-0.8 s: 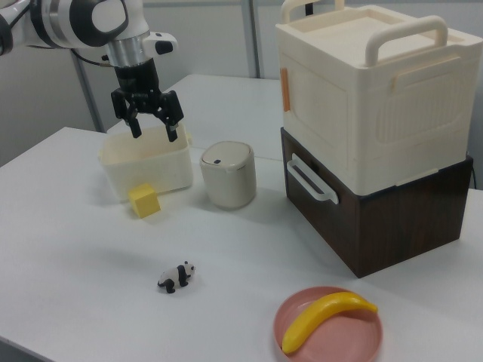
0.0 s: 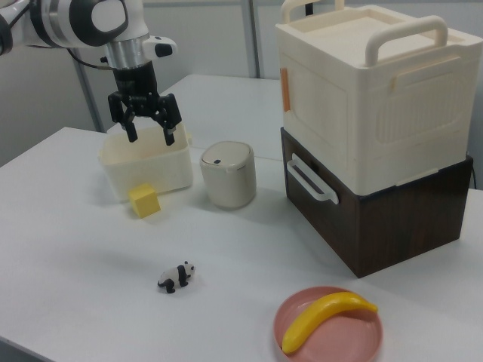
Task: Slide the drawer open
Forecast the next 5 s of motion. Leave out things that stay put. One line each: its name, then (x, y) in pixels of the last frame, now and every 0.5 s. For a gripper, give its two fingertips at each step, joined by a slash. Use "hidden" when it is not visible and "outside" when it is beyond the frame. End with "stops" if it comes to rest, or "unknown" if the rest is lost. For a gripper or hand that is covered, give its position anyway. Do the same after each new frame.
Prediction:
dark wooden drawer with white handle: (344, 177) (344, 177) (344, 177) (344, 177) (343, 178) (342, 178) (340, 179) (328, 182) (311, 188) (306, 190) (301, 191)
gripper: (170, 144)/(136, 142) (192, 139)/(152, 142) (259, 148)/(221, 158) (298, 169)/(264, 185) (310, 172)/(279, 190) (308, 186)/(296, 194) (305, 182)/(293, 190) (297, 185)/(293, 188) (270, 190)/(265, 193) (252, 188)/(246, 192) (254, 173)/(223, 191)

